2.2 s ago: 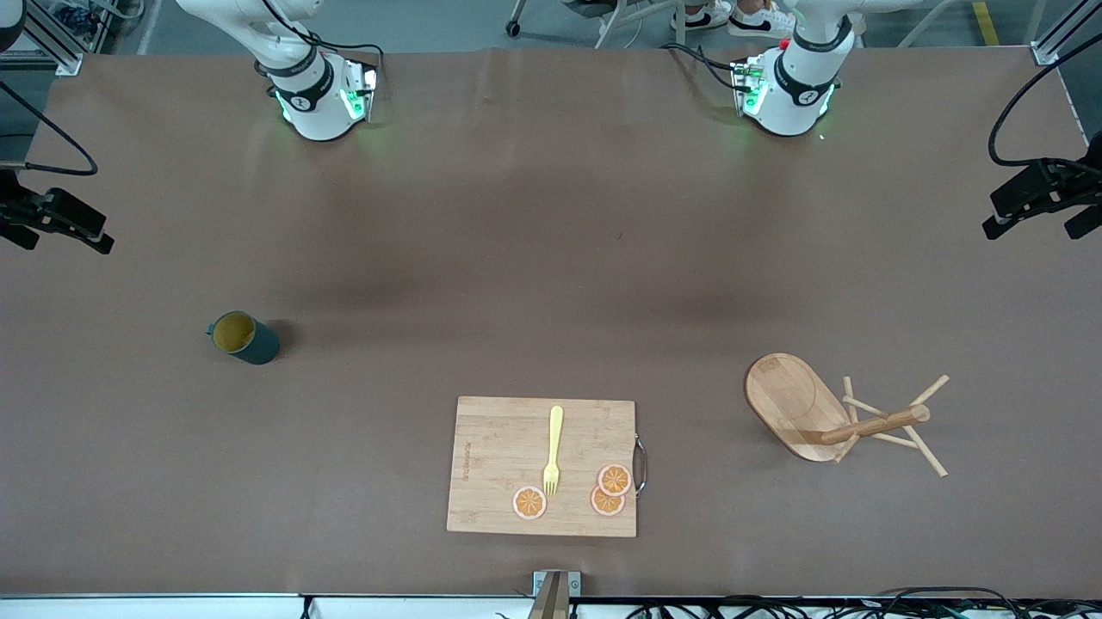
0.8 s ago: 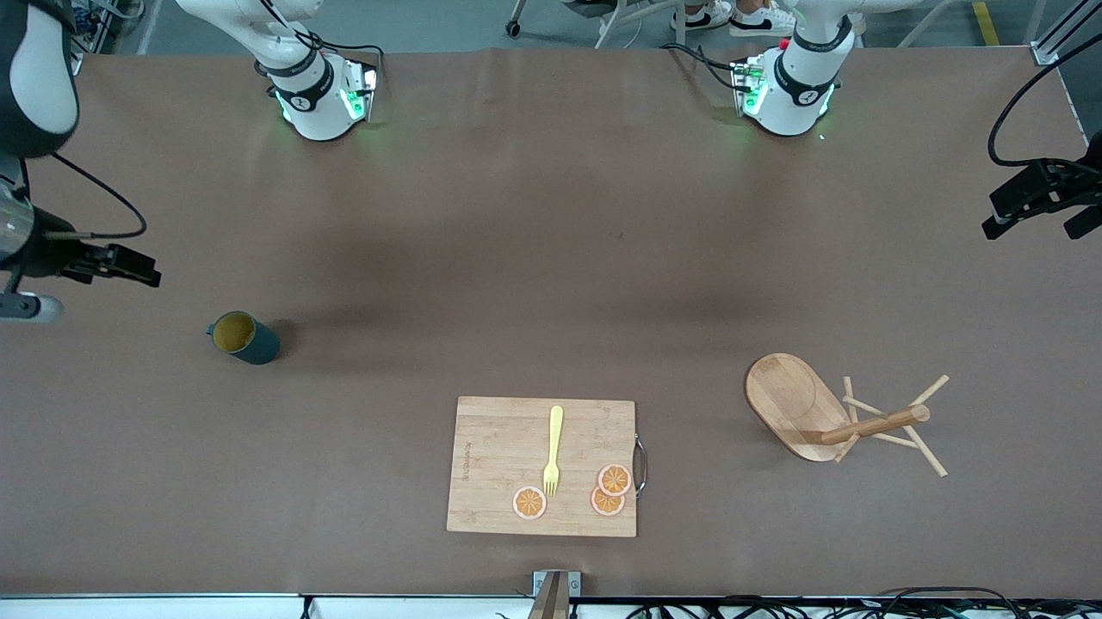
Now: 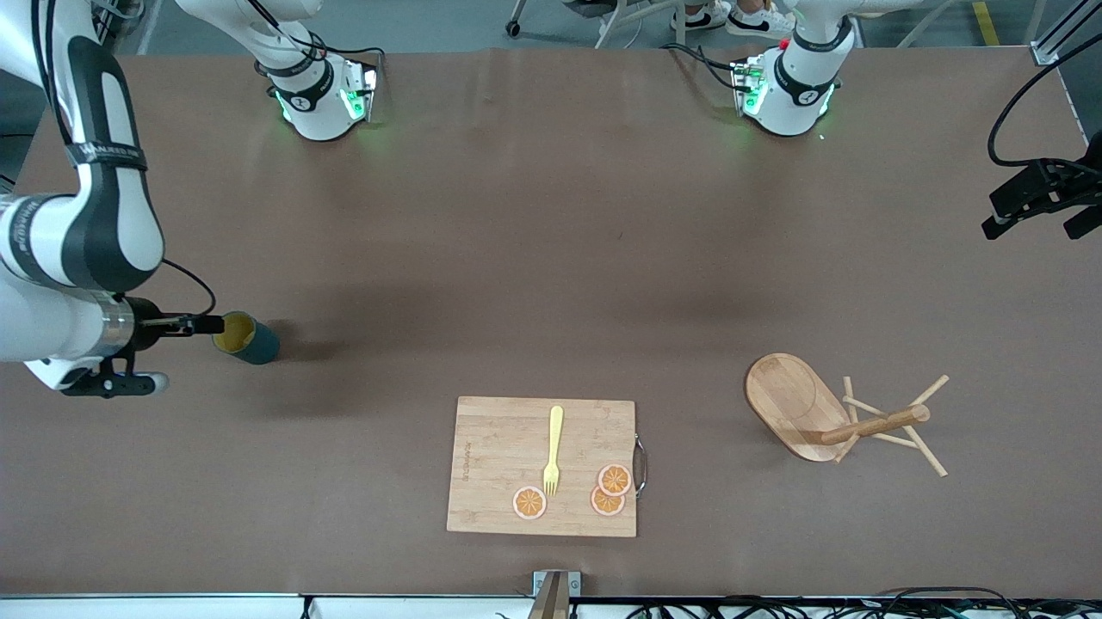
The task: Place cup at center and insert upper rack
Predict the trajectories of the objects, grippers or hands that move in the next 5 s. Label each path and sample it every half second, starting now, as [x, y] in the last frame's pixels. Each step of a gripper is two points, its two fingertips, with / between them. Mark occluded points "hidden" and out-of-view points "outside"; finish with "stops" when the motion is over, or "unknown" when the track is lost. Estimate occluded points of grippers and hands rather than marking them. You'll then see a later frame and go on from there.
dark teal cup: [245, 337] [245, 337] [245, 337] [245, 337] [248, 338] [268, 344] [332, 358] hidden hidden [575, 281] [579, 280]
robot's left gripper: [989, 233]/[1065, 232] [988, 233]/[1064, 233] [987, 233]/[1063, 233] [987, 233]/[1063, 233] [987, 233]/[1063, 233] [987, 233]/[1063, 233] [987, 233]/[1063, 233] [987, 233]/[1063, 233] [987, 233]/[1063, 233] [981, 233]/[1057, 233] [964, 233]/[1038, 236]
robot's right gripper: [165, 326]/[218, 325] [204, 339]/[252, 337] [220, 333]/[267, 332] [239, 334]/[277, 332] [258, 333]/[267, 332] [271, 337]/[274, 337] [343, 346]/[346, 346] [472, 304]/[475, 304] [552, 282]/[555, 282] [594, 263]/[597, 263] [594, 265]/[600, 265]

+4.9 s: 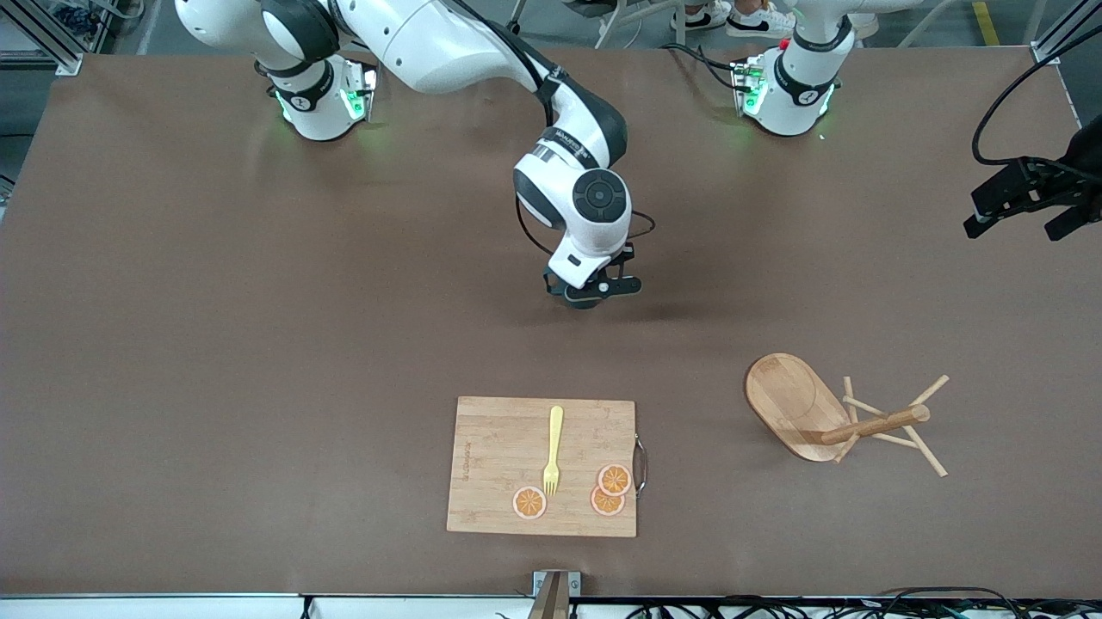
robot's left gripper: [971, 232]/[1045, 234] [925, 234]/[997, 241] [812, 224]/[880, 230] [733, 220]/[798, 222] [623, 203]/[683, 200] [558, 196]/[610, 183] [534, 217]/[580, 200] [512, 234]/[555, 216] [506, 239]/[547, 224] [503, 238]/[544, 226] [511, 249]/[551, 235]
robot's right gripper: [596, 265]/[598, 265] [581, 269]/[613, 266] [559, 262]/[609, 259] [408, 296]/[469, 301] [205, 340]/[262, 353] [41, 325]/[105, 334] [9, 294]/[77, 300] [44, 273]/[110, 278] [43, 252]/[110, 256] stops

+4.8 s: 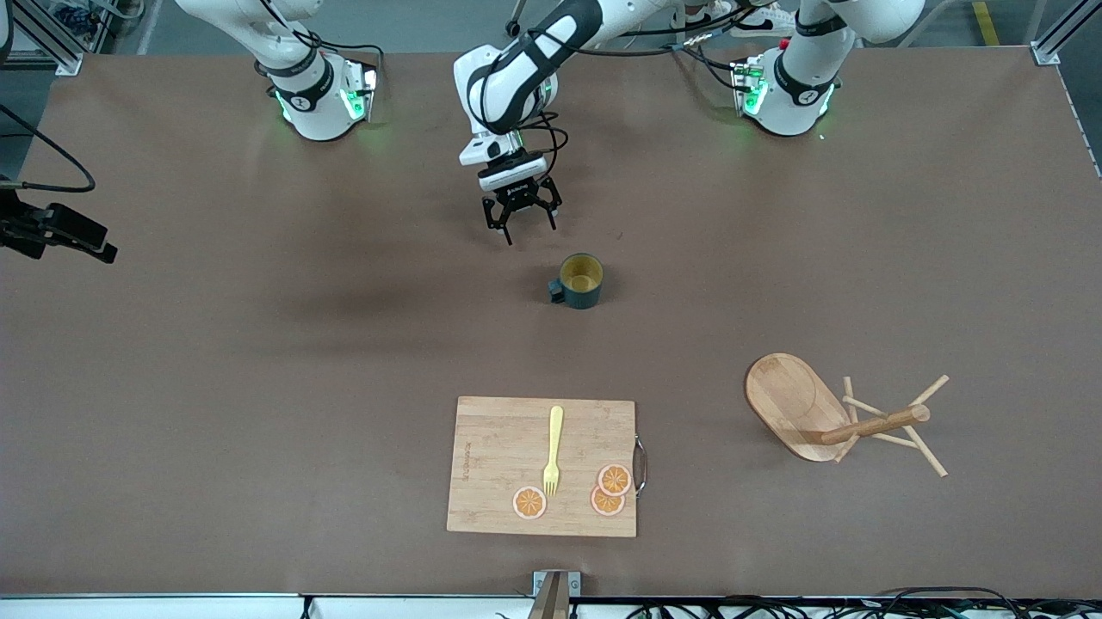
robot's left gripper: [512, 242]/[552, 228] [509, 258]/[549, 244] [511, 273]/[551, 256] [515, 283]/[554, 265] [512, 287]/[552, 271] [513, 290]/[554, 273] [516, 295]/[557, 279] [516, 302]/[557, 286] [513, 304]/[555, 289] [513, 310]/[555, 296] [528, 320]/[552, 311]

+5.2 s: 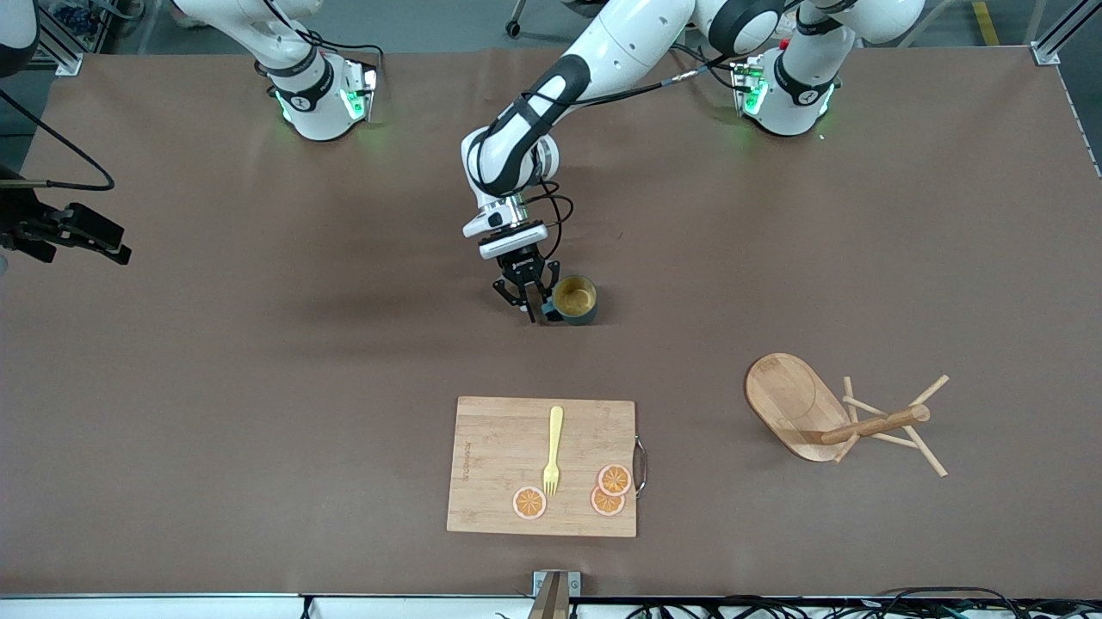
dark teal cup: [573, 299] [566, 303] [564, 297] [584, 283] [631, 278] [699, 287] [763, 294] [793, 303] [805, 317] [814, 335] [822, 353]
robot's left gripper: [533, 321]/[551, 315] [540, 320]/[542, 319] [535, 316]/[538, 315] [547, 310]/[550, 308] [586, 301]/[588, 299] [667, 312]/[668, 310] [742, 322]/[743, 320] [792, 337]/[793, 335] [789, 352]/[789, 349] [818, 374]/[818, 371] [825, 393]/[824, 390]
robot's right gripper: [55, 256]/[125, 258] [69, 263]/[137, 265] [82, 243]/[147, 245] [91, 308]/[155, 311] [52, 329]/[122, 332] [11, 301]/[88, 304] [20, 262]/[95, 265] [39, 253]/[114, 253] stops

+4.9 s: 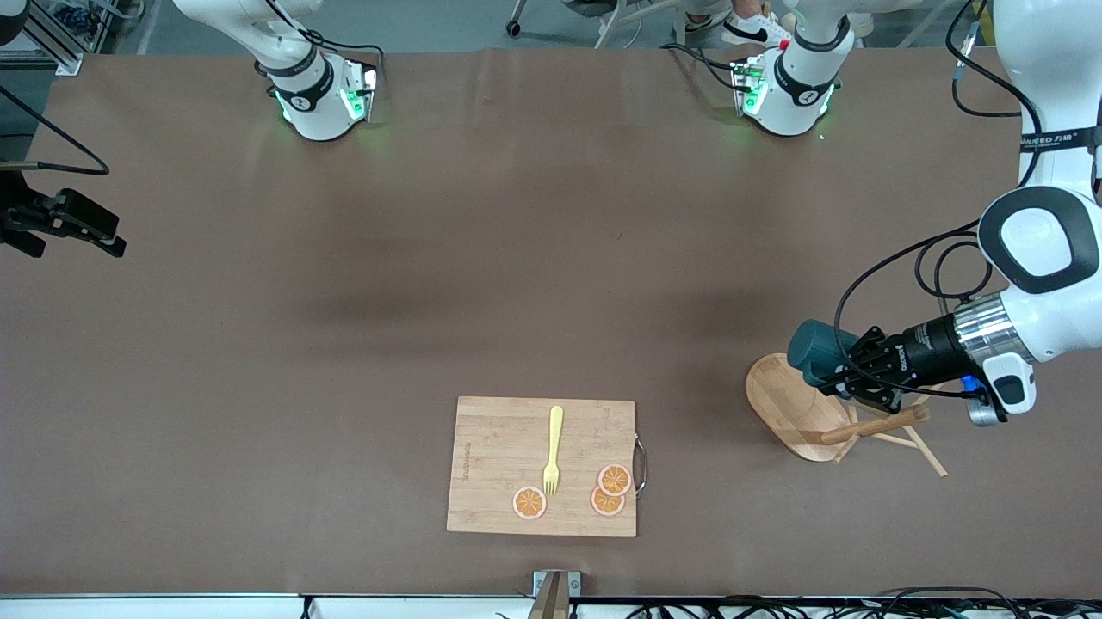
dark teal cup: [823, 352] [812, 356] [799, 364] [807, 379] [822, 386] [829, 392] [835, 398] [841, 404] stops
robot's left gripper: [823, 391]/[823, 388] [815, 396]/[814, 393] [801, 403]/[801, 400] [810, 419]/[810, 416] [825, 424]/[824, 421] [839, 429]/[838, 425] [858, 434]/[857, 429] [862, 444]/[857, 421] [909, 456]/[906, 408] [965, 347]/[1007, 318] [995, 270]/[1065, 265]
robot's right gripper: [45, 250]/[120, 250] [40, 256]/[115, 256] [40, 257]/[115, 256] [55, 256]/[128, 255] [49, 253]/[122, 253] [47, 254]/[120, 254] [24, 251]/[96, 254] [30, 252]/[103, 254] [37, 244]/[109, 246] stops

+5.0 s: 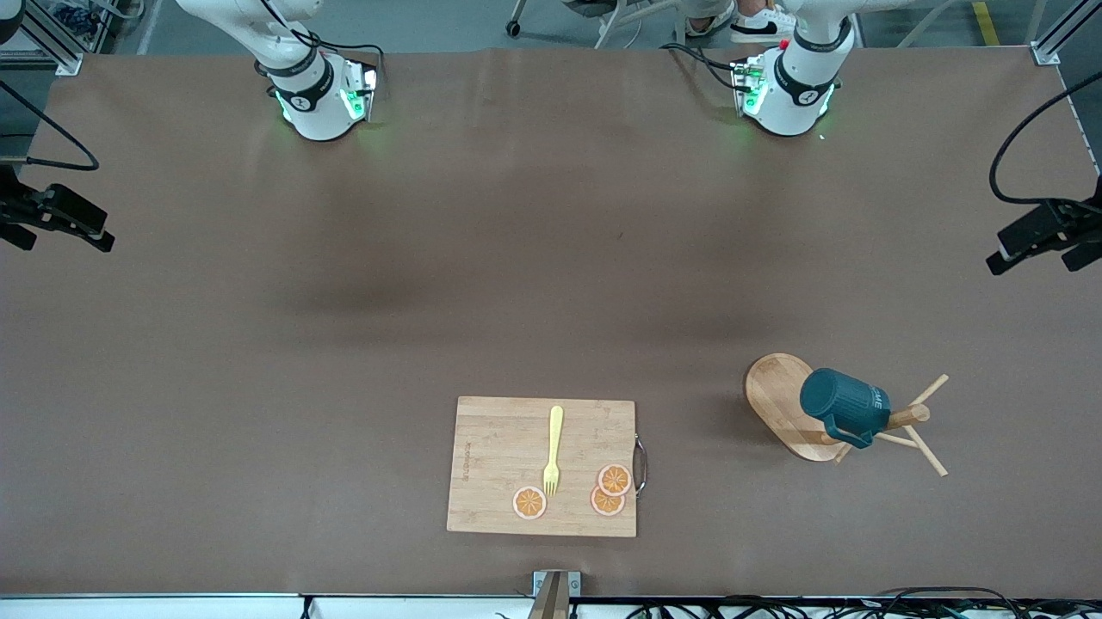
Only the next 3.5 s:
robot's left gripper: [995, 269]/[1064, 265] [992, 257]/[1064, 255] [999, 257]/[1071, 254] [984, 255]/[1057, 254] [987, 252]/[1060, 250] [983, 247]/[1056, 246] stops
robot's right gripper: [35, 244]/[108, 245] [42, 244]/[113, 246] [33, 231]/[105, 233] [35, 223]/[107, 225] [39, 218]/[111, 220] stops

